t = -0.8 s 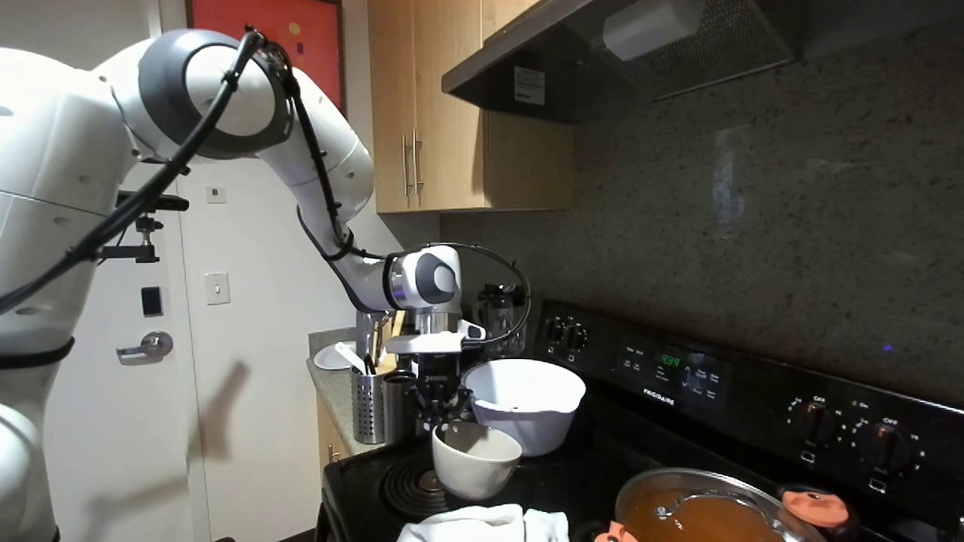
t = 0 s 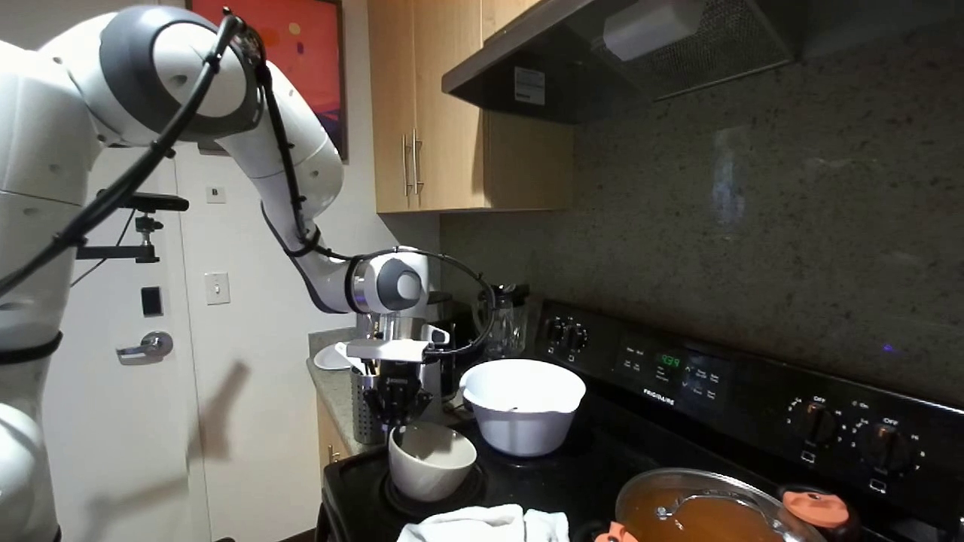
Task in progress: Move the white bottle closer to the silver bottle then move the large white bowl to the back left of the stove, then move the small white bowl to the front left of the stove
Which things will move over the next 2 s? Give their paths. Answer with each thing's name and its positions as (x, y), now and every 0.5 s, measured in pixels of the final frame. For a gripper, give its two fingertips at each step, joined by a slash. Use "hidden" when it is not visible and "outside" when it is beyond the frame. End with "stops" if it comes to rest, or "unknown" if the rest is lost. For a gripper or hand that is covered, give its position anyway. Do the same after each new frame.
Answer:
gripper: (398, 445)/(393, 445) (400, 440)/(395, 440) (395, 445)/(388, 445) (408, 431)/(376, 433) (452, 418)/(411, 419)

